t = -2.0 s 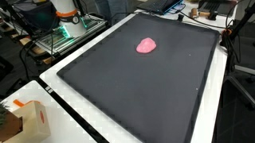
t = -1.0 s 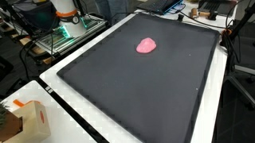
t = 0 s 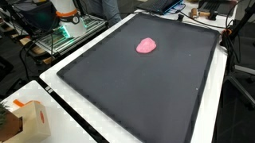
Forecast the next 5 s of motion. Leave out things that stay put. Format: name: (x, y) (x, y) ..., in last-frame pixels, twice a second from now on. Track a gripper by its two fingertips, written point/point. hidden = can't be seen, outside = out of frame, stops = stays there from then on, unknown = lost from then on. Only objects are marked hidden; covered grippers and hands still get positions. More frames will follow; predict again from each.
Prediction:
translucent blue spoon: hidden hidden hidden hidden hidden (134, 4) (136, 11) (141, 19) (146, 27) (150, 34) (151, 37)
gripper: outside outside outside outside outside outside (128, 9)/outside (134, 23)/(138, 13) (138, 32)/(141, 22) (140, 35)/(143, 26) (141, 37)/(145, 28)

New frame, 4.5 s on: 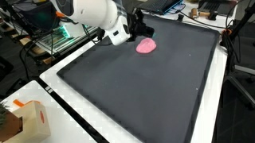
translucent blue spoon: (150, 34) (151, 37) (153, 35) (156, 28) (153, 22) (152, 21) (154, 22) (155, 24) (154, 25) (149, 24) (147, 23)
gripper: (140, 35)/(143, 25) (141, 37)/(144, 28) (143, 36)/(147, 27) (147, 28)/(151, 19) (148, 17)/(152, 8) (148, 11)/(152, 5) (153, 10)/(156, 6) (154, 9)/(157, 7) (154, 9)/(157, 7) (151, 5)/(152, 8) (151, 4)/(151, 9)

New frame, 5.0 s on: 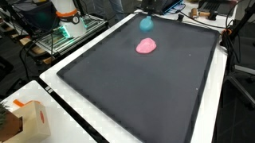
translucent blue spoon: (147, 23) (148, 28) (147, 30) (147, 31) (147, 33) (148, 33) (150, 34) (153, 36) (155, 37) (154, 33) (152, 29)
gripper: (151, 4)/(151, 9) (152, 10)/(153, 16) (152, 14)/(153, 21) (152, 17)/(152, 24) (152, 18)/(153, 25) (153, 18)/(154, 25) (155, 19)/(155, 26) (158, 19)/(158, 25) (159, 18)/(160, 24) (158, 15)/(160, 19) (153, 12)/(157, 13)

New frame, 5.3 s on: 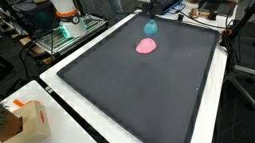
translucent blue spoon: (151, 26) (150, 22) (149, 17) (153, 15) (157, 15) (150, 24) (147, 33) (148, 37) (148, 38) stops
gripper: (150, 9)/(154, 9) (147, 2)/(152, 0) outside outside (151, 6)/outside (142, 19)/(146, 10) (139, 32)/(143, 24) (139, 37)/(143, 28) (140, 38)/(143, 30) stops

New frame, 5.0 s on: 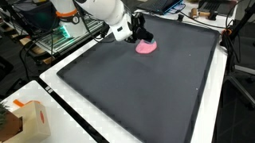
translucent blue spoon: (149, 39) (148, 40) (148, 40) (149, 40) (150, 37) (152, 29) (153, 23) (150, 19) (148, 17) (142, 19) (138, 25)
gripper: (140, 39)/(144, 31) (139, 40)/(143, 32) (139, 40)/(143, 32) (140, 40)/(144, 32) (140, 38)/(144, 30) (143, 30)/(148, 22) (146, 11)/(151, 3) (146, 1)/outside outside outside (136, 2)/(141, 5)

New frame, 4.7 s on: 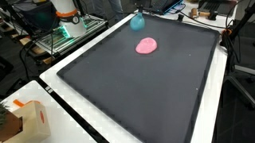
translucent blue spoon: (138, 21) (138, 28) (138, 36) (137, 43) (134, 49) (132, 53) (133, 53) (134, 52) (133, 51) (131, 50) (130, 50)
gripper: (138, 0)/(143, 1) (137, 6)/(143, 10) (143, 17)/(149, 22) (143, 25)/(149, 30) (140, 32)/(146, 38) (140, 37)/(145, 42) (139, 38)/(145, 43) (141, 37)/(146, 42) (140, 36)/(145, 41) (139, 35)/(143, 40) (138, 34)/(142, 39)

